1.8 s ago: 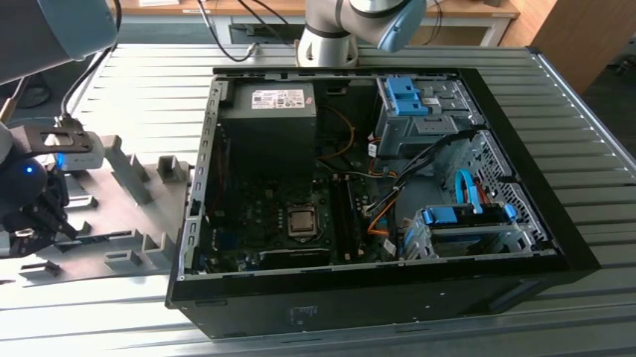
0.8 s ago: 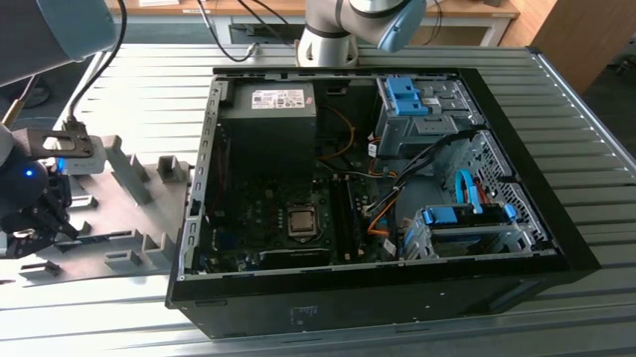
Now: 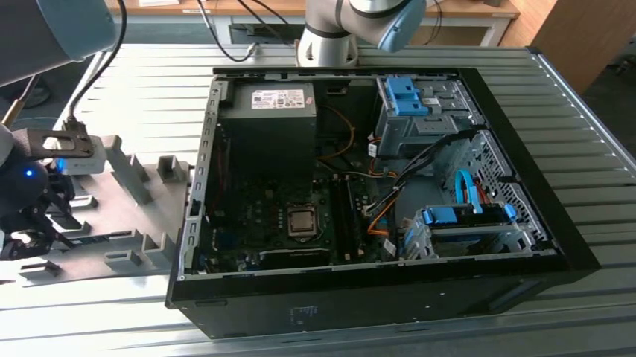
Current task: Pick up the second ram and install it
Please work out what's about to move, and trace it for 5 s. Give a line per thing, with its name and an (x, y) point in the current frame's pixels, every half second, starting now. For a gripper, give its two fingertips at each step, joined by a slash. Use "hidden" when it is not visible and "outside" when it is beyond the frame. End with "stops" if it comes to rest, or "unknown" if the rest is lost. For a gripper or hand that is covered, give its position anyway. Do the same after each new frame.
gripper: (81, 237)/(73, 255) (82, 238)/(75, 255) (83, 239)/(78, 257) (87, 239)/(82, 257) (91, 240)/(86, 257) (94, 241)/(89, 258) (94, 242)/(89, 258) (93, 246)/(91, 254) stops

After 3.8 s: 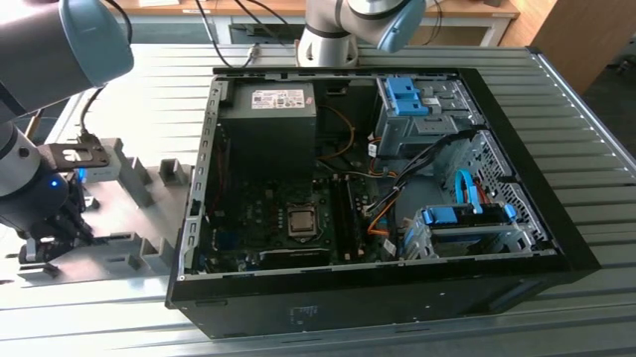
RAM stick: (82, 242) (81, 241) (80, 241) (78, 240) (77, 239) (75, 237) (73, 235) (71, 233) (70, 232) stops
gripper: (92, 249)/(92, 251) (92, 249)/(92, 251) (92, 249)/(92, 251) (92, 249)/(92, 251) (90, 247)/(89, 249) (86, 244)/(85, 246) (83, 241)/(82, 244) (80, 239)/(79, 242) (77, 237)/(77, 239) stops

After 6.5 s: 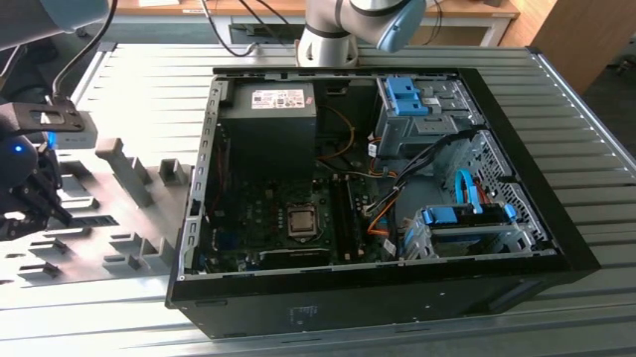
RAM stick: (62, 224) (60, 222) (58, 220) (56, 218) (54, 216) (51, 214) (48, 212) (45, 209) (42, 206) (39, 202) (35, 198)
gripper: (69, 231)/(69, 233) (67, 229)/(66, 232) (65, 227)/(64, 230) (62, 225)/(61, 228) (59, 223)/(58, 225) (57, 220)/(56, 223) (54, 218)/(53, 221) (51, 216)/(50, 219) (47, 213)/(46, 216) (44, 210)/(43, 213) (39, 207)/(38, 210)

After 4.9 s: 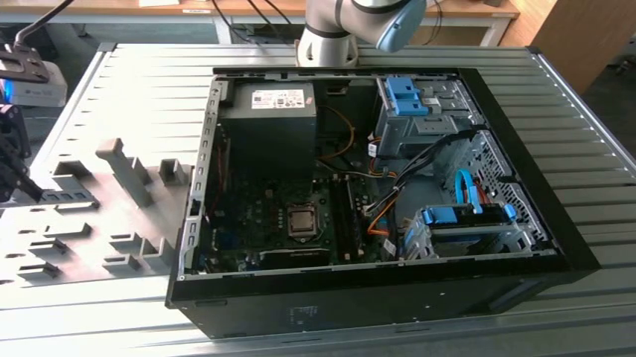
RAM stick: (36, 199) (30, 194) (23, 189) (17, 183) (11, 176) (4, 170) (1, 163) (0, 157) (0, 153) stops
gripper: (40, 207)/(39, 210) (35, 203)/(34, 206) (28, 198)/(27, 201) (20, 192)/(19, 194) (13, 186)/(12, 189) (5, 180)/(4, 183) outside outside outside outside outside

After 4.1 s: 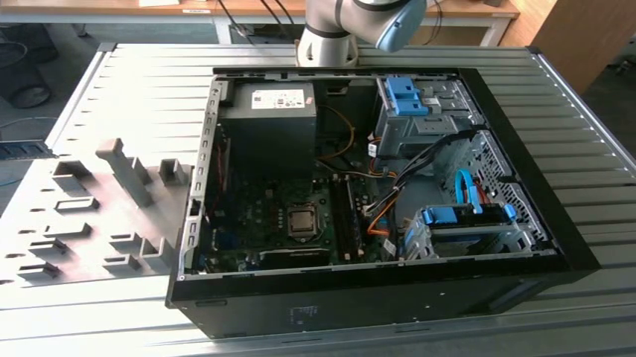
RAM stick: (0, 153) (0, 152) (0, 151) (10, 144) (21, 136) (33, 128) (46, 120) (57, 114) (67, 109) (79, 105) (93, 101)
gripper: outside outside outside (12, 154)/(10, 157) (26, 146)/(24, 148) (39, 137)/(38, 139) (52, 129)/(51, 131) (64, 122)/(63, 125) (75, 117)/(74, 119) (87, 112)/(86, 114) (99, 107)/(98, 110)

